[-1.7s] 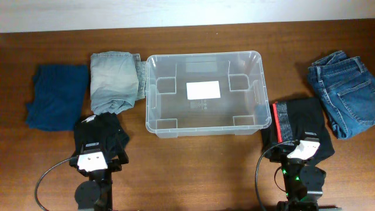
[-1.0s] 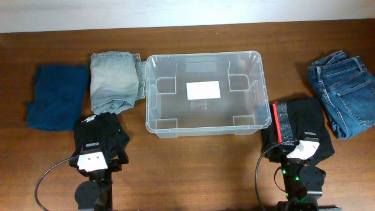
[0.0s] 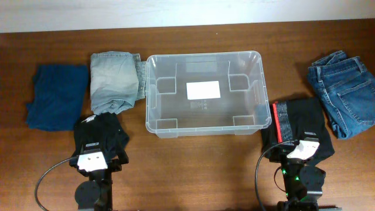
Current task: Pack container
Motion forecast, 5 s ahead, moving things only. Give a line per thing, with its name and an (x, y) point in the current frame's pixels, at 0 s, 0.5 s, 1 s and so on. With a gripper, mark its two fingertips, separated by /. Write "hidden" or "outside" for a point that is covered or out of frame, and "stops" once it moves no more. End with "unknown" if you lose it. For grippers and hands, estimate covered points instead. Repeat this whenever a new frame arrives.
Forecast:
robot's left gripper: (83, 141)/(115, 135) (82, 137)/(115, 132) (72, 117)/(110, 115) (72, 65)/(107, 66) (54, 55)/(90, 52) (73, 71)/(101, 64) (91, 90)/(114, 83) (91, 90)/(114, 83) (88, 90)/(111, 83) (95, 93)/(116, 86) (96, 93)/(117, 86)

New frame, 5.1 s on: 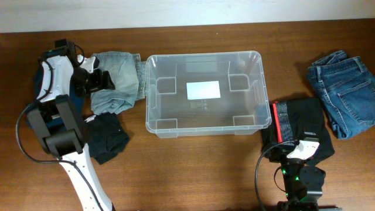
light blue folded jeans: (117, 82) (117, 82) (118, 82) (116, 77) (116, 64) (128, 50) (141, 36) (165, 44) (192, 58) (209, 70) (209, 77)
robot's left gripper: (97, 92)/(115, 87) (101, 91)/(109, 89) (104, 89)/(105, 89) (102, 81)/(103, 81) (94, 68)/(96, 67) (95, 50)/(97, 49) (116, 29)/(119, 28) (179, 52)/(182, 53) (199, 62)/(201, 62) (202, 67)/(204, 67) (203, 75)/(205, 75)

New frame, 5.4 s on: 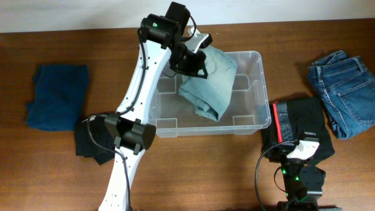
light blue folded jeans: (210, 82) (215, 81) (218, 80) (210, 80) (202, 80) (196, 80) (199, 81) (193, 78) (187, 83) (192, 63) (216, 64)
clear plastic bin: (207, 93) (207, 93) (207, 93) (206, 91) (205, 89) (204, 88) stops
robot's left gripper: (206, 75)/(208, 76) (224, 73)/(225, 73) (215, 75)/(216, 76) (210, 79)/(212, 80) (188, 77)/(190, 77) (185, 77)/(187, 77) (188, 78)/(190, 78) (186, 76)/(189, 76) (182, 79)/(184, 79) (180, 58)/(182, 58) (213, 58)/(216, 58)

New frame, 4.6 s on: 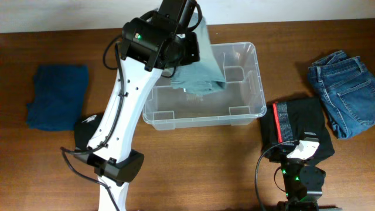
light blue folded jeans: (194, 57) (222, 66) (200, 88) (195, 91) (191, 92) (190, 92) (189, 93) stops
robot's left gripper: (186, 56)/(189, 56) (216, 66)/(218, 66) (192, 85)/(194, 85) (167, 92)/(178, 93) (163, 93)/(166, 93) (176, 87)/(177, 87) (177, 113)/(178, 113) (164, 118)/(164, 118) (171, 88)/(171, 88) (184, 91)/(184, 91) (187, 102)/(187, 102)

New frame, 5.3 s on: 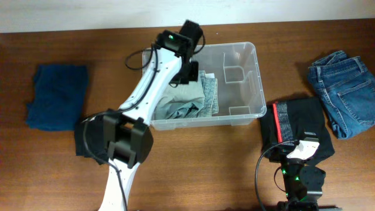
robot's left gripper: (184, 80)/(184, 80) (180, 77)/(181, 77) (175, 85)/(175, 85) (177, 83)/(177, 83) (187, 109)/(187, 109) (191, 115)/(191, 115) (173, 76)/(173, 76) (178, 118)/(178, 118) (181, 135)/(181, 135) (176, 128)/(176, 128) (173, 127)/(173, 127)

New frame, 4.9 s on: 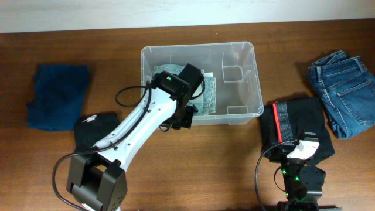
robot's left gripper: (174, 125)/(174, 125) (135, 98)/(136, 98) (41, 105)/(71, 85) (33, 88)/(67, 76) (56, 92)/(85, 90) (62, 95)/(90, 96) (60, 94)/(87, 96) (58, 92)/(85, 95) (58, 92)/(79, 95) (61, 92)/(79, 95) (69, 94)/(75, 95)

